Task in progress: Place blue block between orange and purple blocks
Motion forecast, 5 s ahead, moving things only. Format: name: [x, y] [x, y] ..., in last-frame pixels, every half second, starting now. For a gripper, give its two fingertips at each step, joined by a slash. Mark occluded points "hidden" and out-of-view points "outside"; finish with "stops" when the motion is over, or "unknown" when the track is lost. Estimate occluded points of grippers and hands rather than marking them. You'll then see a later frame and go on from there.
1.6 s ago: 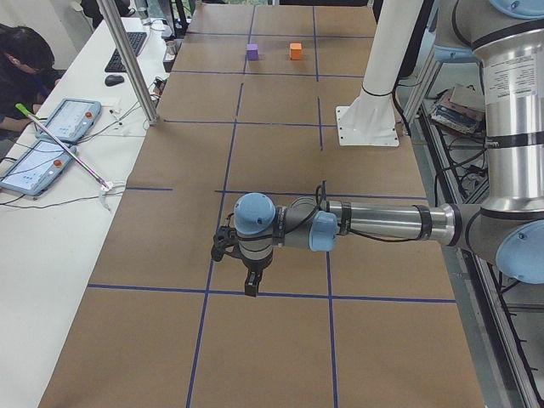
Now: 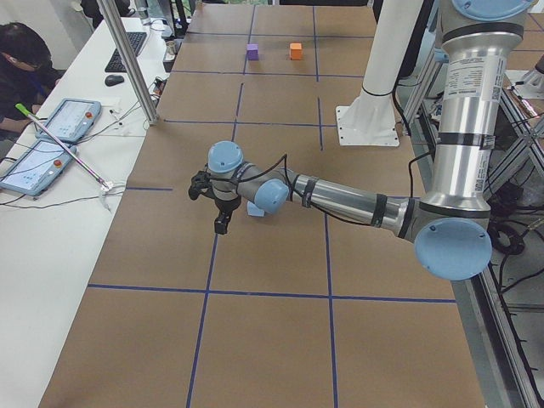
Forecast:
light blue block: [256, 206] [256, 206] [256, 206] [254, 196] [250, 175] [249, 155] [255, 144] [261, 132] [266, 122] hidden [266, 122]
left gripper: [220, 234]/[223, 227] [234, 225]/[236, 218] [247, 217]/[249, 210] [252, 202]/[254, 195] [249, 180]/[250, 174] [246, 160]/[247, 154] [250, 148]/[251, 142] [254, 136]/[255, 130] [256, 128]/[257, 122] [239, 158]/[236, 154] [223, 215]/[218, 211]
right gripper: outside outside outside outside outside outside outside outside outside [267, 17]/[267, 14] [265, 44]/[265, 41]

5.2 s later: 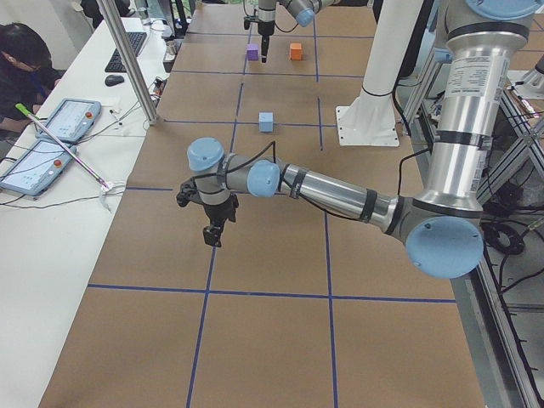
light blue block: [266, 122] [266, 122] [266, 122] [266, 122] [266, 122] [266, 122] [263, 118] [265, 97] [268, 71] [272, 45] [272, 48]
left gripper: [216, 247]/[210, 242] [222, 277]/[222, 271] [227, 298]/[231, 292] stops
right gripper: [264, 63]/[264, 59] [265, 90]/[266, 85] [266, 110]/[267, 105] [266, 117]/[267, 112] [266, 123]/[267, 117] [267, 128]/[268, 122] [263, 124]/[264, 118] [266, 102]/[267, 97] [271, 76]/[271, 72] [275, 50]/[275, 46] [275, 51]/[275, 47]

